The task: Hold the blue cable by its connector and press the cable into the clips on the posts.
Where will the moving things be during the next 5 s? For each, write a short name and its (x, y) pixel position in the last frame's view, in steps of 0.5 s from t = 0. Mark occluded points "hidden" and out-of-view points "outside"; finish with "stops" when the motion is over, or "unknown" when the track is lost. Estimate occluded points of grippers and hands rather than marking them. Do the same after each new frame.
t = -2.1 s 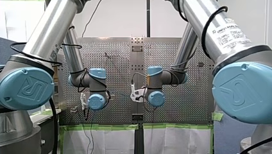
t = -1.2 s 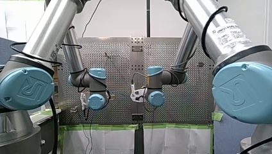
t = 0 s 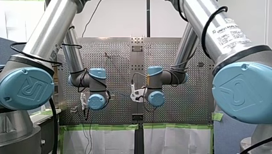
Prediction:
robot's left gripper: (107, 94) (107, 94) (107, 94) (107, 94) (107, 94) (107, 94) (107, 94) (107, 94) (107, 94) (102, 98) (102, 96)
robot's right gripper: (145, 91) (145, 91) (145, 91) (145, 91) (145, 91) (145, 91) (145, 91) (145, 91) (145, 91) (140, 101) (145, 105)

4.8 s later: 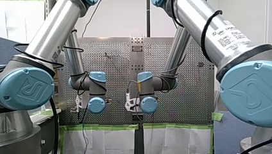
blue cable with connector: (93, 121) (94, 117) (96, 112) (97, 107) (95, 105) (93, 102) (92, 101) (91, 99) (90, 98) stops
robot's left gripper: (101, 98) (103, 92) (106, 81) (108, 70) (108, 63) (103, 65) (101, 63) (97, 62) (97, 58) stops
robot's right gripper: (143, 104) (146, 99) (140, 82) (137, 72) (135, 69) (133, 65) (130, 59) (130, 56) stops

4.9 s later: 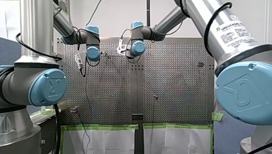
robot's right gripper: (129, 55) (129, 53) (129, 54) (128, 53) (129, 53) (130, 53) (131, 53) stops

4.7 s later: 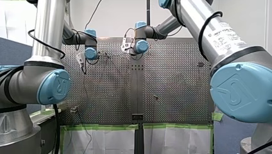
blue cable with connector: (89, 96) (91, 97) (93, 98) (94, 97) (96, 97) (97, 96) (98, 96) stops
robot's left gripper: (96, 55) (94, 56) (101, 61) (103, 55) (104, 53) (104, 53) (104, 51) (109, 55) (110, 56) (111, 52) (113, 53)

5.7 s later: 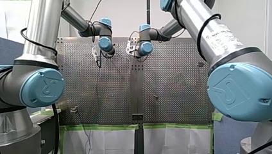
blue cable with connector: (99, 97) (100, 96) (100, 96) (100, 96) (101, 96) (101, 95) (102, 94) (102, 93) stops
robot's left gripper: (112, 50) (113, 50) (114, 50) (116, 49) (119, 56) (126, 65) (132, 72) (135, 75) (136, 81) (138, 90) (140, 89)
robot's right gripper: (136, 55) (136, 55) (136, 56) (139, 60) (146, 69) (149, 74) (150, 74) (153, 75) (158, 84) (159, 85) (161, 87)

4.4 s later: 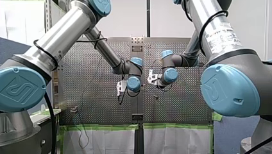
blue cable with connector: (101, 91) (102, 91) (103, 91) (105, 92) (106, 93) (108, 93) stops
robot's left gripper: (137, 88) (140, 89) (141, 94) (143, 100) (147, 104) (152, 102) (153, 98) (155, 98) (155, 101) (153, 100) (152, 99)
robot's right gripper: (159, 85) (160, 86) (163, 89) (167, 92) (169, 95) (169, 95) (172, 96) (172, 97) (173, 97) (173, 96) (173, 95)

